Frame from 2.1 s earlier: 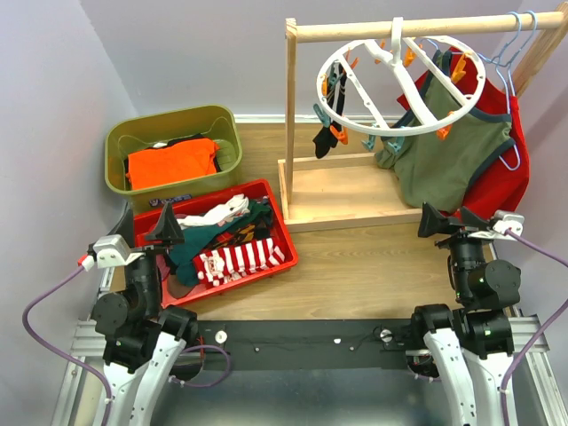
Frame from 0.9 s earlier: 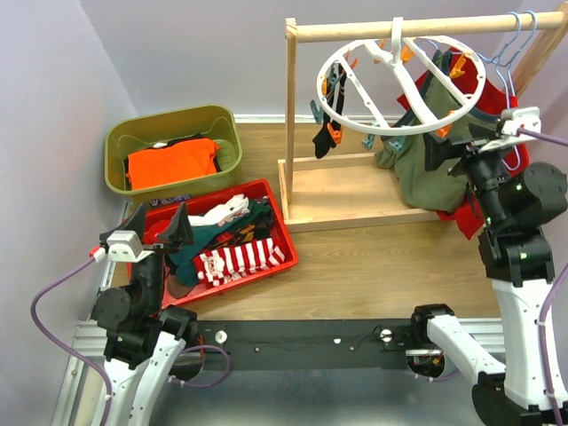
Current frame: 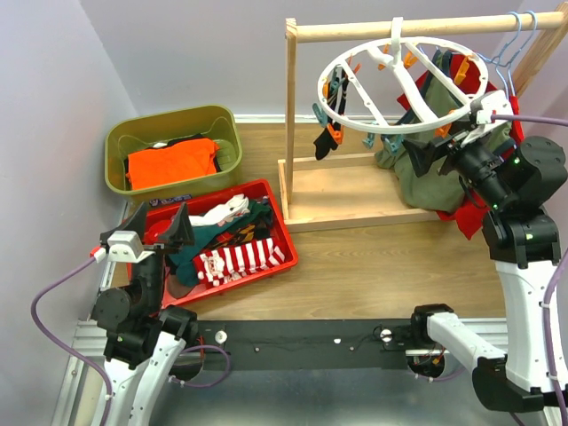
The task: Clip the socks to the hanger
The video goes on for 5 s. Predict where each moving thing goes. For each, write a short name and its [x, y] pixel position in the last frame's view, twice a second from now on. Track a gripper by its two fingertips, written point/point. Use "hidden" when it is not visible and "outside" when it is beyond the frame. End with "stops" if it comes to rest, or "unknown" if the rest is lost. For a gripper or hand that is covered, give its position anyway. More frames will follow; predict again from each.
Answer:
robot's left gripper: [147, 201]/[184, 202] [148, 201]/[185, 202] [149, 200]/[186, 201] [154, 199]/[191, 201] [162, 196]/[198, 201] [204, 185]/[234, 198] [264, 170]/[288, 192] [237, 174]/[266, 187] [215, 181]/[247, 186] [230, 179]/[261, 189] [228, 179]/[259, 189]
robot's right gripper: [405, 138]/[439, 121] [408, 141]/[436, 125] [407, 142]/[436, 128] [408, 140]/[436, 127] [410, 150]/[436, 135] [411, 144]/[434, 132] [404, 161]/[432, 144] [385, 158]/[410, 139] [386, 155]/[412, 137] [395, 159]/[424, 141] [390, 156]/[419, 140]

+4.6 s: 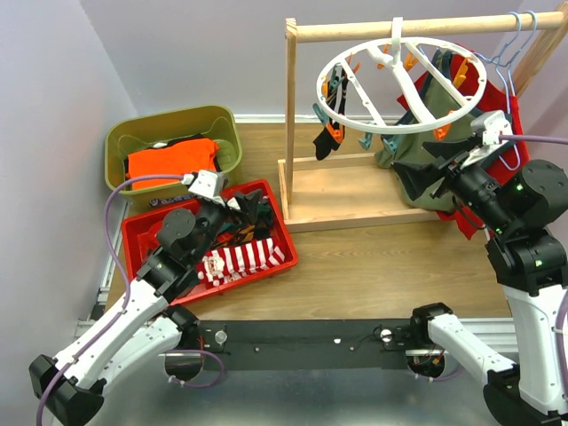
robot's left gripper: [229, 179]/[260, 189] [238, 178]/[267, 190] [309, 160]/[336, 179] [359, 160]/[386, 183] [375, 143]/[398, 166] [385, 134]/[405, 154] [391, 139]/[400, 147] [394, 141]/[398, 145] [396, 143]/[399, 147] [397, 143]/[400, 146] [400, 143]/[404, 147]
robot's right gripper: [393, 160]/[422, 142] [403, 152]/[434, 137] [450, 130]/[484, 130] [427, 144]/[458, 140] [408, 161]/[435, 150] [401, 162]/[427, 149] [393, 156]/[419, 142] [384, 151]/[409, 137] [380, 145]/[404, 132] [379, 142]/[399, 132] [381, 138]/[401, 129]

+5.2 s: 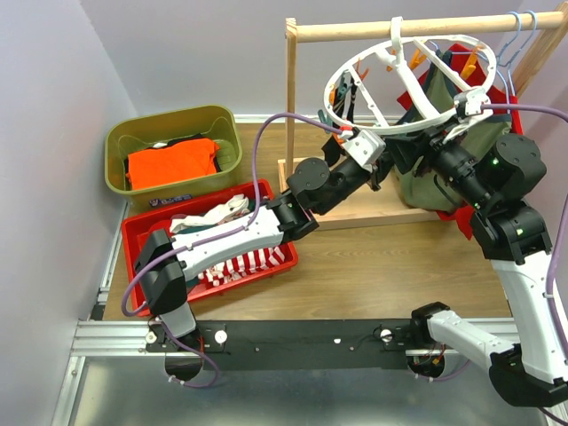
dark teal sock: [201, 241] [201, 241] [201, 241] [201, 241] [201, 241] [201, 241] [204, 236] [213, 224] [214, 233] stops
dark green sock: [247, 217] [247, 217] [247, 217] [247, 217] [247, 217] [247, 217] [246, 214] [248, 205] [254, 225] stops
robot's left gripper: [400, 144]/[403, 147] [381, 154]/[396, 168] [302, 174]/[326, 186] [247, 206]/[270, 212] [239, 205]/[256, 213] [240, 209]/[253, 216] [243, 207]/[243, 207] [247, 191]/[247, 191] [244, 218]/[252, 220] [242, 214]/[250, 216] [248, 210]/[248, 210]
robot's right gripper: [384, 137]/[399, 130] [385, 139]/[395, 135] [383, 142]/[391, 139] stops

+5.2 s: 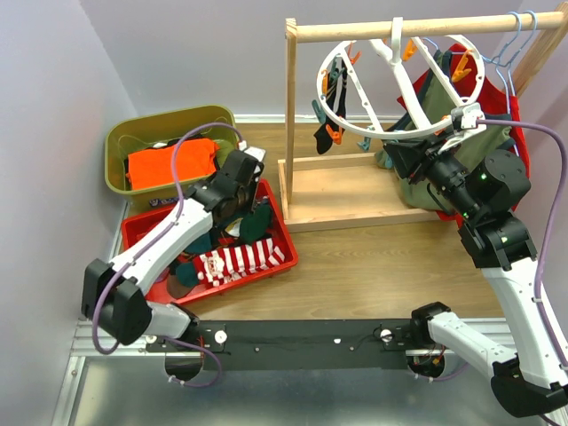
dark teal sock: [211, 228] [268, 186] [328, 194] [352, 186] [356, 186] [357, 185] [359, 184] [360, 184] [359, 191] stops
robot's left gripper: [247, 203]/[247, 203] [270, 141]/[270, 141] [347, 171]/[347, 171] [364, 163]/[364, 163] [368, 164]/[368, 164] [371, 159]/[371, 159] [374, 158]/[374, 158] [370, 161]/[370, 161] [370, 165]/[370, 165] stops
robot's right gripper: [386, 143]/[392, 141] [385, 143]/[391, 141] [383, 141]/[388, 139] [379, 141]/[384, 138] [377, 141]/[382, 139] stops

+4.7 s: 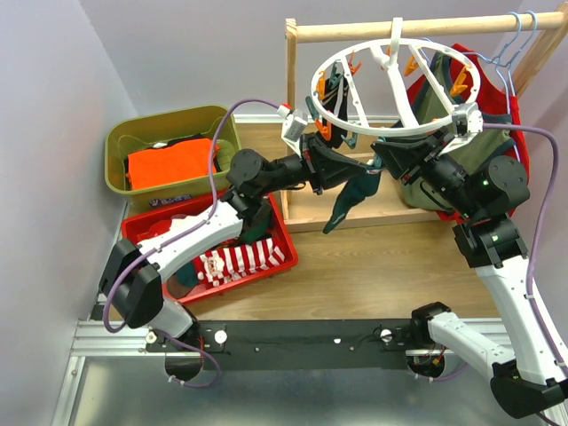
dark teal sock: [356, 193] [357, 193] [358, 193] [359, 193] [360, 191] [360, 189] [360, 189] [358, 191] [357, 182] stops
robot's left gripper: [365, 165]/[365, 165] [365, 165]/[365, 165] [367, 164]/[367, 164] [366, 162]/[366, 162] [368, 161]/[368, 161] [368, 158]/[368, 158] [367, 155]/[367, 155] [366, 155]/[366, 158] [336, 146]/[346, 163] [321, 140]/[339, 155] [332, 138]/[346, 152]
robot's right gripper: [373, 143]/[378, 140] [373, 144]/[377, 140] [372, 144]/[376, 140] [371, 144]/[376, 140] [370, 144]/[374, 140] [369, 145]/[373, 140] [367, 147]/[371, 142] [359, 167]/[374, 148] [382, 170]/[406, 147] [383, 174]/[406, 153] [382, 177]/[406, 155]

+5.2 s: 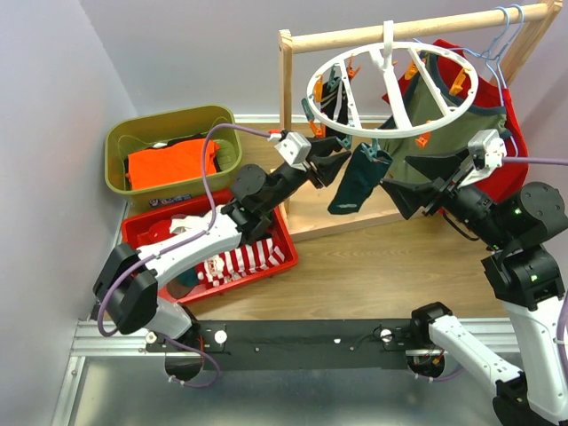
dark teal sock: [360, 179] [359, 180] [359, 180] [360, 183] [375, 184] [389, 184] [400, 176] [400, 178] [397, 179] [395, 181] [395, 185]
white round clip hanger: [392, 90] [392, 90] [392, 90] [380, 87] [380, 83] [384, 83] [386, 86] [391, 86] [402, 83] stops
robot's left gripper: [337, 138]/[350, 150] [343, 132]/[355, 144] [351, 139]/[355, 143] [352, 143]/[356, 146] [362, 149]/[365, 152] [376, 153]/[379, 156] [378, 154]/[382, 157] [387, 152]/[390, 156] [382, 154]/[395, 167] [324, 171]/[345, 188] [240, 200]/[262, 202]
robot's right gripper: [382, 177]/[405, 156] [381, 179]/[404, 157] [367, 181]/[383, 158] [351, 167]/[360, 149] [359, 151]/[374, 137] [370, 152]/[388, 143] [375, 149]/[393, 144] [374, 142]/[389, 139] [379, 143]/[387, 141] stops

